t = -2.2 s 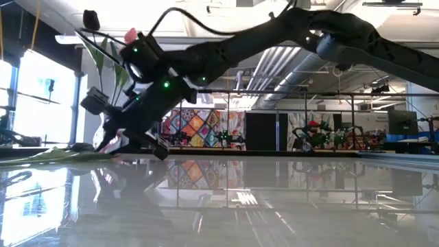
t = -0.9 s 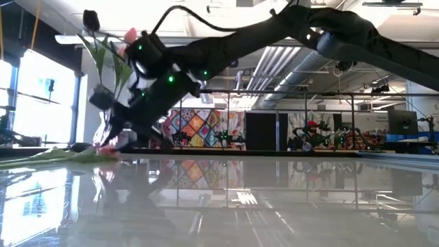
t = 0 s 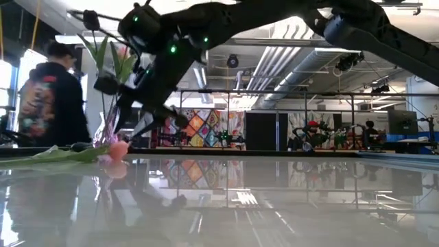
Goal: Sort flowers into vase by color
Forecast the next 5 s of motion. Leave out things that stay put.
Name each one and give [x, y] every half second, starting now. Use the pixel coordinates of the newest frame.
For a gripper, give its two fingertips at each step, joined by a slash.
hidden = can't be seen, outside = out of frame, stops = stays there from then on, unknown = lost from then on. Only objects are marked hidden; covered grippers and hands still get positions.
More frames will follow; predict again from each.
pink tulip: [85, 154] [90, 156] [89, 158] [98, 155] [101, 120] [106, 98] [111, 76] [126, 54] [148, 34] [144, 22] [123, 14]
robot's right gripper: [118, 134]/[131, 139] [100, 138]/[115, 144] [100, 152]/[115, 158] [109, 154]/[110, 154] [78, 89]/[78, 89] [78, 36]/[78, 36] [88, 47]/[88, 47] [103, 15]/[103, 15] outside outside outside

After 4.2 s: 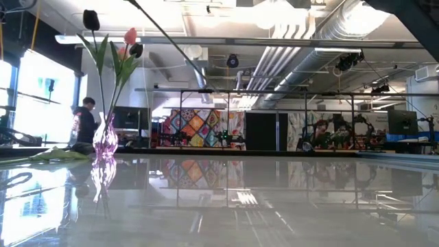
pink tulip: [156, 26] [136, 18] [115, 11] [101, 5] [117, 7] hidden hidden hidden hidden hidden hidden

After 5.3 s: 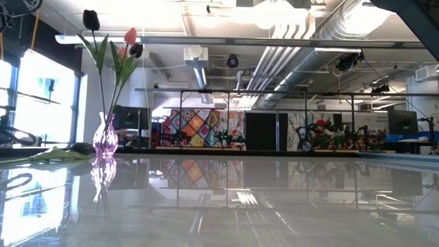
robot's left gripper: outside outside outside outside outside outside [75, 13]/[78, 5] [95, 20]/[99, 14] [101, 51]/[106, 47] [75, 92]/[82, 90] [60, 128]/[73, 127]
robot's right gripper: outside outside [148, 62]/[158, 73] [131, 96]/[134, 100] [131, 105]/[133, 106] [135, 110]/[136, 112] [147, 125]/[149, 127] [149, 125]/[151, 127] [156, 135]/[158, 136] [192, 136]/[194, 137] [197, 126]/[199, 127]

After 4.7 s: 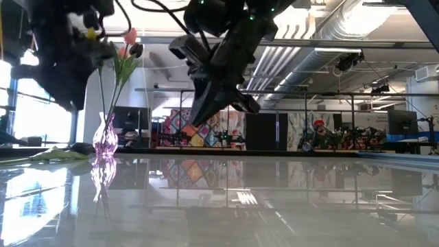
black tulip: [59, 154] [60, 154] [60, 154] [62, 151] [94, 111] [121, 40] hidden hidden hidden hidden hidden
robot's left gripper: [72, 109]/[81, 107] [61, 141]/[74, 140] [72, 154]/[84, 155] [79, 155]/[81, 155] [105, 125]/[106, 125] [157, 38]/[157, 38] outside outside outside outside outside
robot's right gripper: [194, 125]/[195, 126] [197, 126]/[199, 127] [199, 127]/[201, 128] [202, 129]/[204, 130] [203, 129]/[205, 130] [203, 129]/[205, 130] [210, 133]/[212, 133] [214, 134]/[216, 135] stops

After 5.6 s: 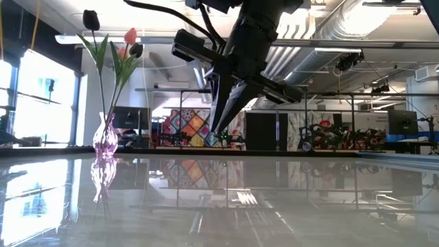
robot's right gripper: [215, 131]/[218, 132] [215, 131]/[218, 132] [209, 127]/[211, 129] [204, 125]/[207, 127] [195, 120]/[198, 121] [193, 117]/[196, 118] [182, 109]/[185, 111] [165, 93]/[177, 102] [160, 89]/[192, 113] stops

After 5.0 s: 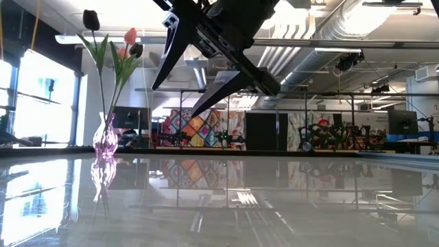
robot's right gripper: [158, 89]/[192, 114] [168, 98]/[201, 120] [152, 66]/[176, 89] outside outside outside outside outside outside outside [315, 7]/[315, 7]

